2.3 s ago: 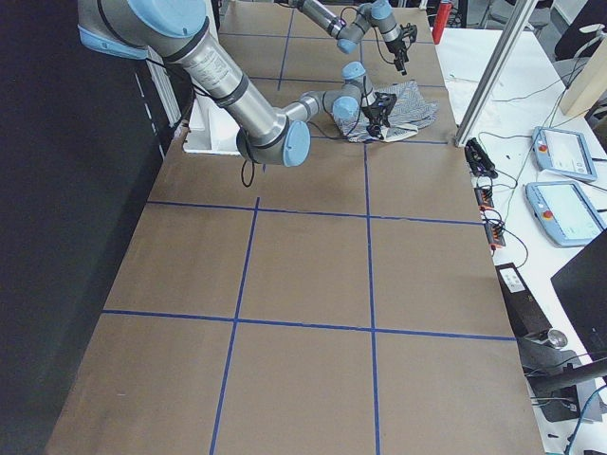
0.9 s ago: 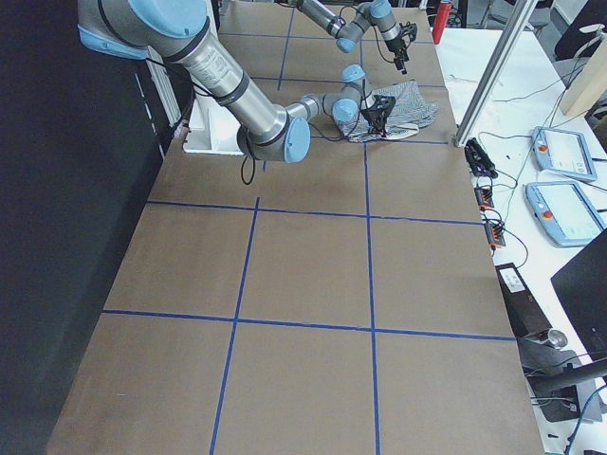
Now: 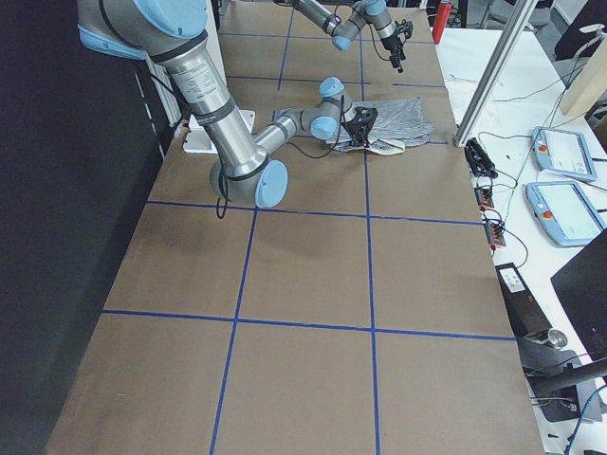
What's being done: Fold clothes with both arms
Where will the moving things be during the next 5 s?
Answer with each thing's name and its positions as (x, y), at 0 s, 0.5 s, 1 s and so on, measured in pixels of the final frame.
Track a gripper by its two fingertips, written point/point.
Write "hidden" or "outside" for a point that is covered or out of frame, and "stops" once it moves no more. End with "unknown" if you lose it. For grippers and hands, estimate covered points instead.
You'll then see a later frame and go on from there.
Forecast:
striped shirt: (382, 124) (371, 136) (366, 139) stops
robot's right gripper: (368, 146)/(368, 147) (351, 158)/(351, 159) (348, 163)/(347, 164) (347, 158)/(343, 168) (342, 138)/(339, 156) (345, 123)/(341, 142) (343, 117)/(341, 135) (330, 123)/(335, 136) (316, 129)/(325, 136) (310, 138)/(319, 142) (307, 141)/(315, 144)

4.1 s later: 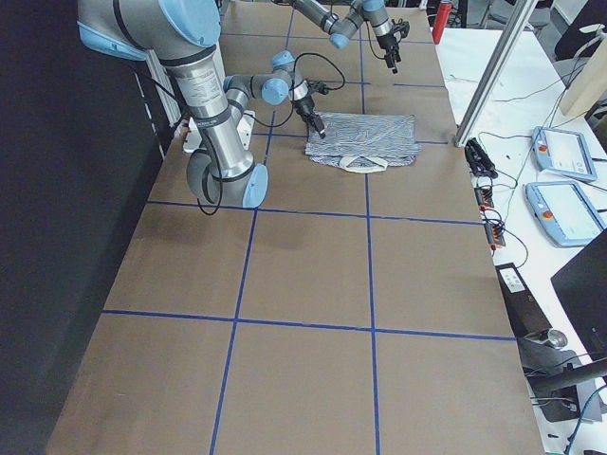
robot's right gripper: (314, 132)/(323, 138) (309, 139)/(317, 143) (307, 141)/(314, 145) (308, 143)/(313, 145) (308, 145)/(312, 147) (311, 145)/(311, 145) (313, 148)/(313, 148) (309, 160)/(309, 160) (307, 162)/(308, 162) (313, 147)/(320, 152) (325, 139)/(332, 144)

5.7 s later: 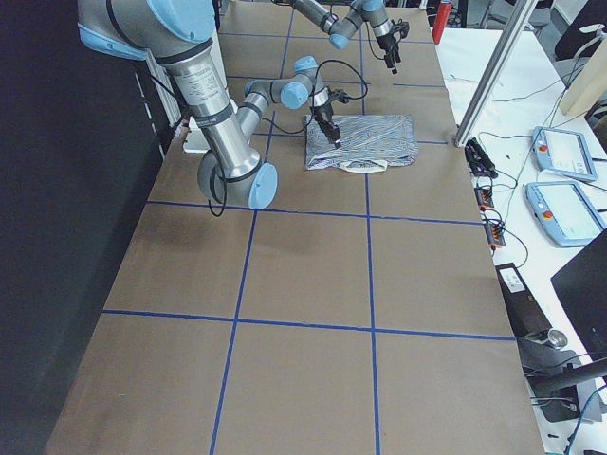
robot's right gripper: (331, 144)/(338, 148) (340, 148)/(344, 151) (340, 150)/(343, 153) (342, 154)/(342, 154) (348, 158)/(348, 158) (352, 167)/(355, 169) (351, 160)/(362, 164) (351, 159)/(363, 163) (353, 157)/(365, 161) (354, 143)/(366, 148) (367, 133)/(379, 138)

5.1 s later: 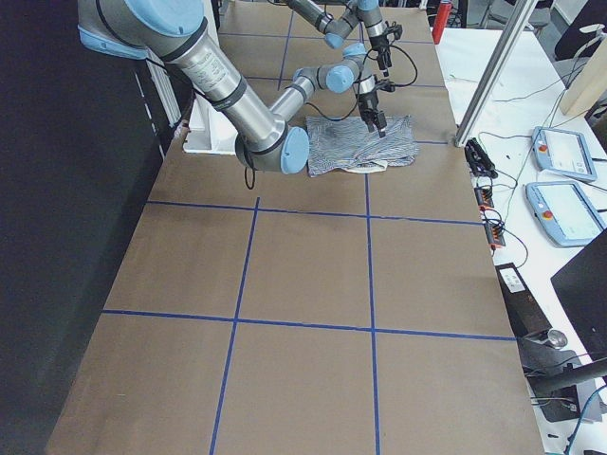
robot's left gripper: (389, 70)/(386, 79) (387, 73)/(384, 81) (385, 75)/(382, 83) (384, 76)/(382, 84) (383, 77)/(381, 85) (383, 76)/(381, 85) (383, 76)/(381, 84) (383, 76)/(380, 84) (373, 77)/(371, 82) (345, 89)/(344, 92) (324, 107)/(328, 108)
robot's right gripper: (371, 132)/(382, 137) (378, 142)/(388, 146) (377, 149)/(384, 152) (373, 152)/(378, 154) (375, 153)/(375, 153) (379, 158)/(379, 158) (376, 173)/(376, 173) (379, 160)/(387, 165) (367, 142)/(373, 158) (342, 150)/(340, 173) (332, 150)/(323, 172)

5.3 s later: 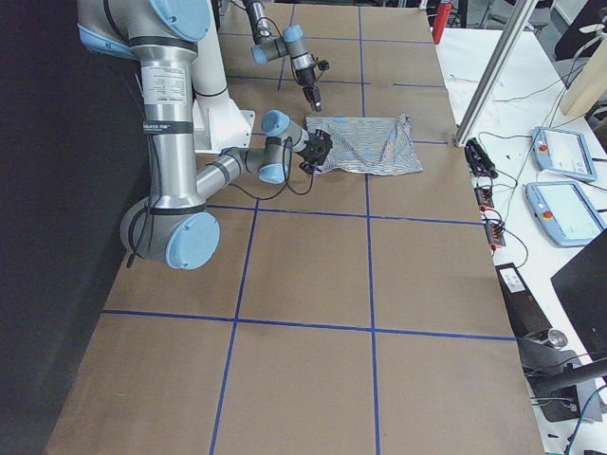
robot's left gripper: (316, 113)/(319, 114) (307, 118)/(311, 119) (306, 119)/(309, 120) (304, 120)/(308, 121) (302, 122)/(305, 123) (304, 121)/(306, 122) (305, 120)/(308, 121) stops
robot's right gripper: (331, 149)/(321, 170) (331, 148)/(321, 170) (331, 148)/(321, 170) (331, 148)/(321, 170) (331, 148)/(321, 170) (331, 148)/(321, 170) (332, 148)/(321, 170) (332, 148)/(321, 170) (331, 149)/(321, 170) (326, 144)/(315, 164) (317, 138)/(305, 153)

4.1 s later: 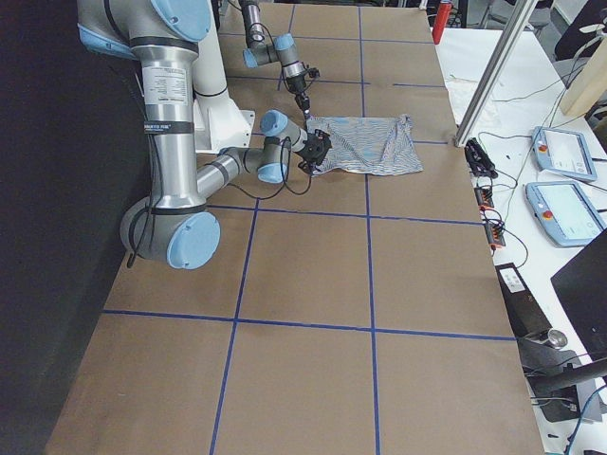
robot's right gripper: (330, 148)/(320, 170) (322, 143)/(311, 160) (316, 138)/(305, 152) (323, 137)/(311, 150) (333, 141)/(322, 153) (328, 146)/(318, 156) (327, 151)/(316, 161) (326, 152)/(316, 162) (325, 154)/(316, 163) stops

